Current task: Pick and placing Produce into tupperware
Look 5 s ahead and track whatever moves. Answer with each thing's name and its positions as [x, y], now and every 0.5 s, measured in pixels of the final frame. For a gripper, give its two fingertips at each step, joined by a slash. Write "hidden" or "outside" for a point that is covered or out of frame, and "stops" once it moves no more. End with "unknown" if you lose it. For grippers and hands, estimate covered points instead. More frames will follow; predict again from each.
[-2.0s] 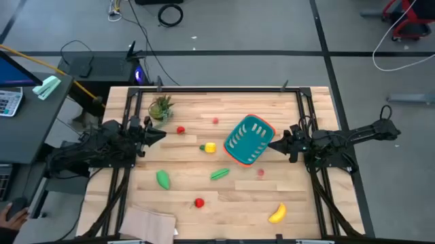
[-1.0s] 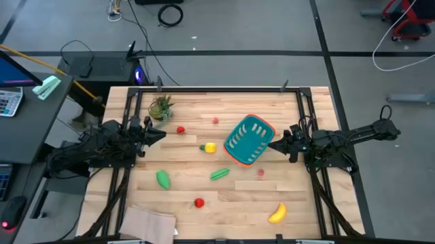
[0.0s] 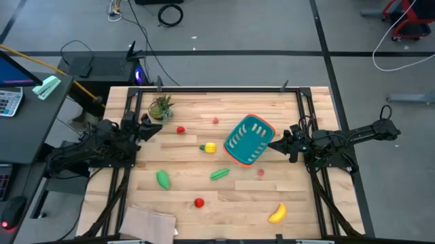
robot's left gripper: [163, 126]/[162, 127] [137, 110]/[137, 111] [128, 97]/[128, 99] [168, 102]/[171, 110] [179, 124]/[180, 131] [198, 136]/[198, 143] [208, 145]/[207, 152] [211, 140]/[209, 149] [211, 140]/[210, 149] [212, 144]/[210, 153] [212, 145]/[211, 153]
robot's right gripper: [268, 145]/[268, 145] [268, 145]/[268, 145] [267, 141]/[267, 141] [269, 129]/[270, 128] [286, 107]/[286, 101] [257, 110]/[260, 101] [249, 110]/[253, 102] stops

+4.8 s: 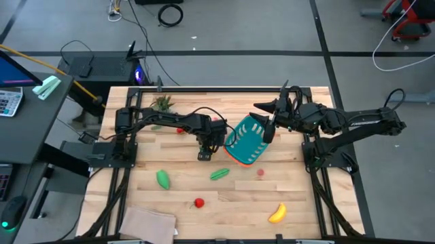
yellow toy pineapple: hidden hidden hidden [237, 129] [244, 141] [244, 149] stops
robot's left gripper: [212, 145]/[211, 153] [211, 145]/[211, 152] [215, 139]/[214, 146] [236, 125]/[234, 133] [249, 138]/[247, 146] [244, 147]/[243, 154] [245, 147]/[243, 155] [244, 144]/[243, 153] [222, 117]/[221, 127] [215, 110]/[215, 117] [215, 120]/[214, 127]
robot's right gripper: [250, 113]/[254, 105] [250, 113]/[254, 105] [250, 113]/[254, 105] [254, 105]/[259, 98] [260, 95]/[267, 90] [260, 95]/[267, 90] [260, 95]/[267, 90] [260, 96]/[267, 90] [264, 94]/[271, 89] stops

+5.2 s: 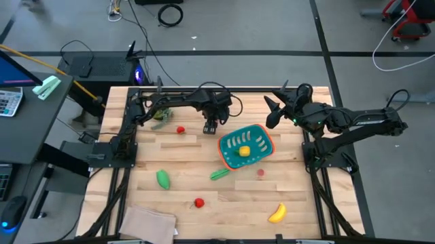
teal basket with orange handles: [246, 146] [246, 146] [246, 146] [246, 146] [246, 146] [245, 148] [243, 149] [240, 151] stops
robot's left gripper: [216, 117]/[215, 125] [216, 117]/[215, 124] [214, 119]/[213, 125] [212, 120]/[212, 125] [211, 124]/[211, 126] [221, 121]/[221, 123] [236, 148]/[236, 149] [231, 153]/[231, 155] [232, 148]/[231, 155] [243, 133]/[243, 142] [233, 93]/[235, 103]
robot's right gripper: [265, 96]/[271, 91] [265, 96]/[271, 91] [265, 96]/[271, 91] [265, 96]/[271, 91] [265, 96]/[271, 91] [265, 97]/[271, 91] [265, 96]/[271, 91] [262, 100]/[268, 95] [260, 104]/[266, 98] [267, 146]/[269, 141] [270, 175]/[273, 169]

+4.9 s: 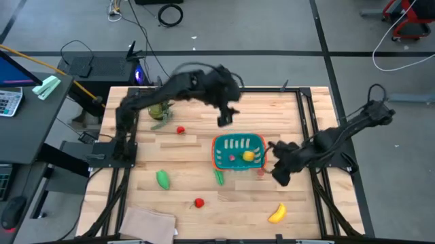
yellow toy pineapple: [247, 156] [247, 156] [247, 156] [246, 156] [245, 156] [242, 154] [240, 153] stops
small pink berry: [232, 157] [232, 157] [232, 157] [231, 157] [230, 157] [226, 155] [225, 154] stops
teal basket with orange handles: [239, 151] [239, 151] [239, 151] [238, 151] [237, 150] [234, 148] [232, 148] stops
robot's left gripper: [238, 101]/[239, 111] [220, 72]/[223, 82] [218, 70]/[221, 79] [218, 70]/[221, 79] [218, 70]/[221, 79] [218, 70]/[221, 79] [218, 70]/[221, 79] [218, 70]/[221, 79] [218, 70]/[221, 79] [218, 70]/[221, 79] [215, 61]/[217, 70]
robot's right gripper: [271, 172]/[274, 167] [262, 182]/[268, 176] [258, 176]/[264, 170] [258, 178]/[264, 172] [257, 176]/[262, 170] [253, 170]/[258, 165] [249, 168]/[254, 163] [252, 169]/[257, 164] [252, 169]/[256, 165] [252, 172]/[253, 171] [245, 144]/[246, 143]

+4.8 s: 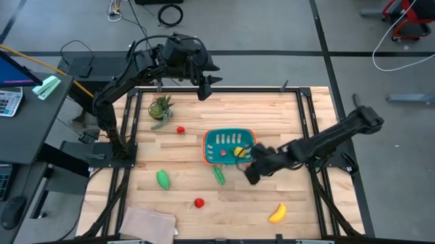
small pink berry: hidden [241, 131] hidden hidden [221, 146] stops
robot's left gripper: [219, 70]/[221, 78] [201, 53]/[205, 62] [194, 54]/[198, 62] [195, 55]/[199, 63] [193, 59]/[197, 67] [190, 71]/[193, 79] [190, 71]/[193, 79] [193, 79]/[197, 84] [202, 96]/[207, 102] [206, 109]/[210, 115] [208, 111]/[212, 118]
robot's right gripper: [247, 166]/[248, 166] [240, 133]/[241, 132] [238, 145]/[238, 144] [232, 144]/[235, 140] [236, 146]/[240, 141] [261, 165]/[263, 161] [277, 198]/[276, 192] [297, 209]/[291, 203] [290, 212]/[282, 202] [287, 219]/[278, 209] [284, 221]/[275, 212]

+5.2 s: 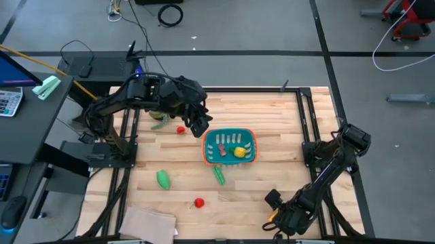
small pink berry: [223, 152] [223, 152] [223, 152] [223, 152] [223, 152] hidden [213, 147] stops
yellow toy banana: [278, 213] [277, 213] [264, 191] [244, 156] [230, 138] [227, 147] [224, 154] stops
robot's left gripper: [208, 111]/[212, 118] [208, 111]/[212, 118] [208, 111]/[211, 118] [204, 105]/[207, 113] [183, 87]/[187, 95] [183, 87]/[186, 95] [180, 88]/[184, 94] [175, 87]/[181, 92] [175, 112]/[176, 119] [179, 120]/[176, 125] [180, 124]/[176, 130]
robot's right gripper: [283, 220]/[274, 211] [281, 219]/[274, 210] [279, 213]/[275, 208] [250, 176]/[249, 169] [226, 140]/[227, 134] [225, 155]/[226, 149] [226, 154]/[228, 146] [226, 128]/[228, 118] [242, 106]/[245, 96] [241, 101]/[245, 92] [235, 106]/[240, 98]

